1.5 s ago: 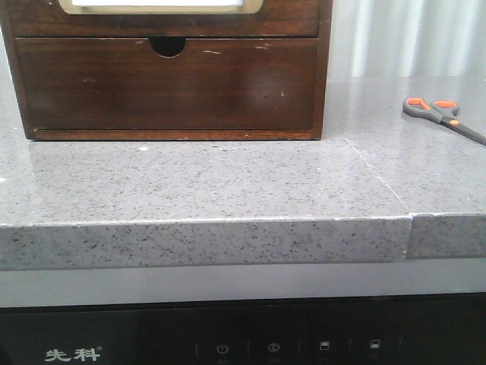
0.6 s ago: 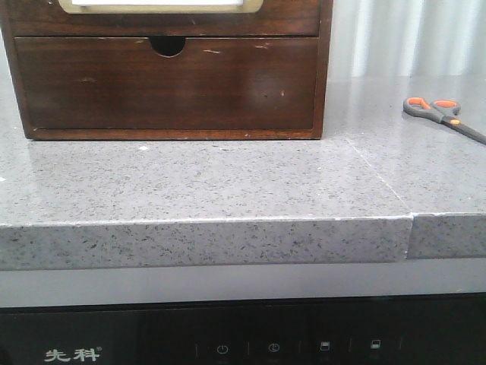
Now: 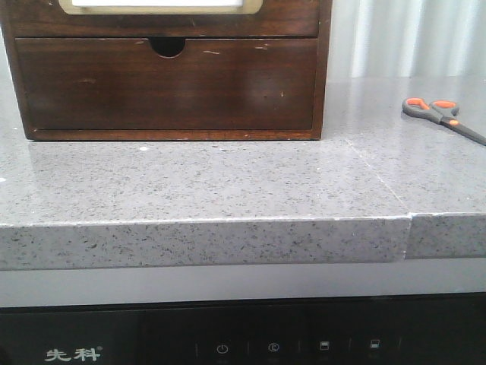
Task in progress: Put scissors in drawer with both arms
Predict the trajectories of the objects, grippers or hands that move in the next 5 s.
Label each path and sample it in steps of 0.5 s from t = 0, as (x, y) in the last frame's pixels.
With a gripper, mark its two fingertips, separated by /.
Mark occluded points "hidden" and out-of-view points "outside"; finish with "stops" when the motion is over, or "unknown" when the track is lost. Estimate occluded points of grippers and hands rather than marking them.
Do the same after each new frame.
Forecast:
wooden drawer with white handle: (165, 17) (165, 17) (165, 17) (165, 17) (165, 17) (165, 17) (165, 16) (168, 14) (174, 12) (175, 23) (175, 25)
left gripper: outside outside outside outside (51, 33)/(46, 0) (91, 31)/(86, 0) (110, 19)/(105, 0) (95, 13)/(92, 0) (60, 7)/(59, 0) (56, 17)/(53, 0) outside

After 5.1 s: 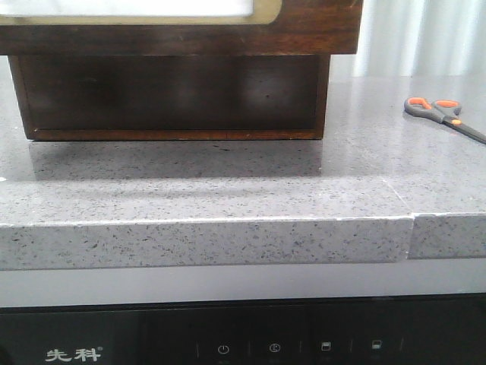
grey and orange scissors: (445, 119) (445, 119) (445, 119) (445, 119) (446, 109) (449, 74) (451, 53) hidden hidden hidden hidden
right gripper: outside outside outside (455, 115)/(484, 113) (453, 121)/(480, 118) (464, 87)/(482, 86) (470, 67)/(483, 67) outside outside outside outside

